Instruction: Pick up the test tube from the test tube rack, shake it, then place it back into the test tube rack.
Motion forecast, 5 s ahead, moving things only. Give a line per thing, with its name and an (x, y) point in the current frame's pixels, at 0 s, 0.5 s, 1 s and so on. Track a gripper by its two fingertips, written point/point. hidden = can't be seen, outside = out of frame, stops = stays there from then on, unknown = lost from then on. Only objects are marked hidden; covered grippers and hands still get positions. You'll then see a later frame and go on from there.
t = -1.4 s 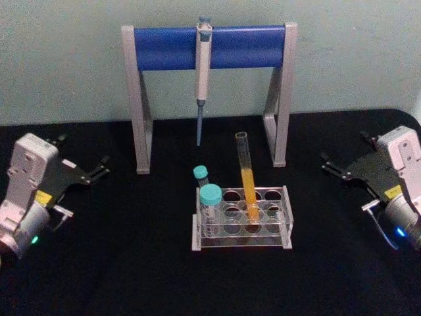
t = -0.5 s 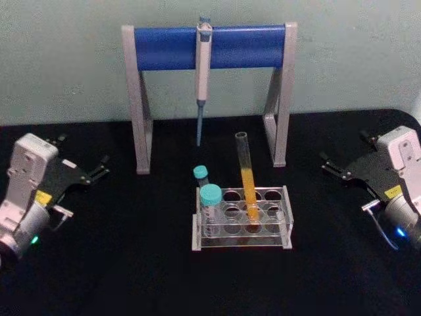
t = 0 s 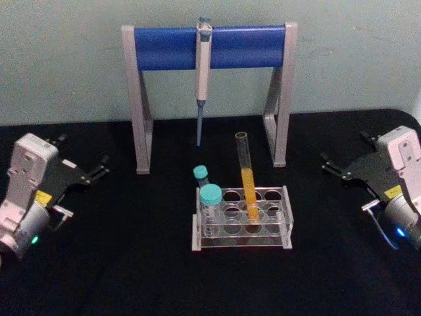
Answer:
robot's right gripper: (327, 161)/(365, 140) (327, 161)/(365, 140) (327, 161)/(365, 140) (321, 164)/(357, 142) (299, 182)/(332, 159) (275, 201)/(302, 175) (252, 190)/(278, 165) (239, 186)/(265, 162) (235, 189)/(260, 164) (237, 187)/(259, 165) (243, 180)/(253, 170)

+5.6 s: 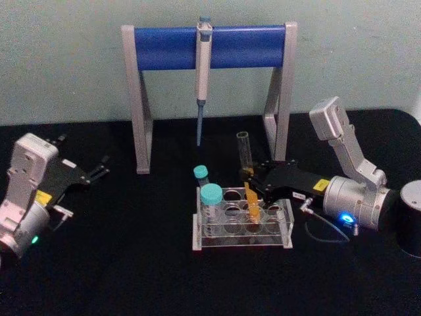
glass test tube with orange liquid: (249, 178) (250, 173) (255, 167) (257, 153) (260, 128) (260, 122) (284, 134) (272, 124) (261, 113) (266, 123) (254, 147)
robot's right gripper: (246, 178)/(252, 172) (247, 174)/(253, 167) (253, 167)/(259, 161) (256, 151)/(262, 145) (257, 126)/(263, 120) (258, 121)/(265, 115) (280, 136)/(287, 129) (248, 147)/(254, 140) (259, 115)/(267, 110) (280, 123)/(287, 118) (254, 155)/(261, 148)

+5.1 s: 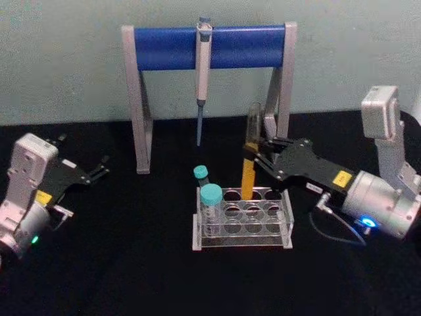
glass test tube with orange liquid: (251, 151) (246, 122) (256, 119) (264, 123) (274, 137) (250, 152) (249, 127) (258, 120) (259, 121) (259, 124) (260, 137)
robot's right gripper: (248, 153)/(254, 146) (245, 122)/(252, 116) (254, 120)/(261, 115) (258, 121)/(266, 116) (277, 140)/(284, 133) (243, 152)/(249, 145) (249, 123)/(256, 118) (256, 122)/(264, 117) (256, 123)/(264, 117) (257, 124)/(264, 118) (258, 144)/(265, 137)

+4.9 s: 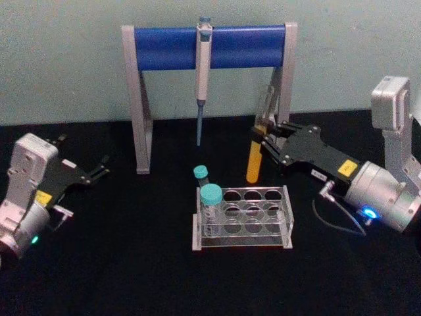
glass test tube with orange liquid: (259, 134) (262, 150) (260, 154) (257, 158) (255, 165) (257, 172) (257, 178) (257, 180) (256, 181) (254, 181) (250, 178)
robot's right gripper: (257, 138)/(264, 131) (260, 152)/(267, 146) (258, 155)/(264, 149) (254, 158)/(261, 152) (253, 164)/(260, 158) (255, 170)/(262, 164) (255, 176)/(261, 170) (255, 180)/(262, 174) (254, 182)/(261, 177) (254, 183)/(260, 177) (247, 188)/(265, 172)

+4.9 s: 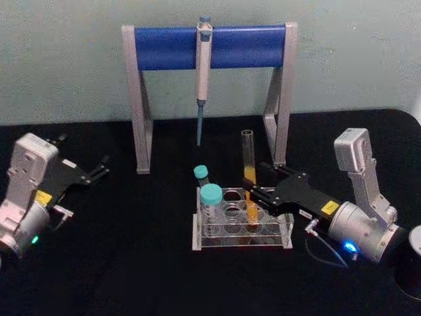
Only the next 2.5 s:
robot's right gripper: (248, 186)/(264, 173) (243, 192)/(270, 168) (259, 191)/(288, 166) (314, 170)/(352, 155) (308, 197)/(344, 185) (303, 204)/(338, 191)

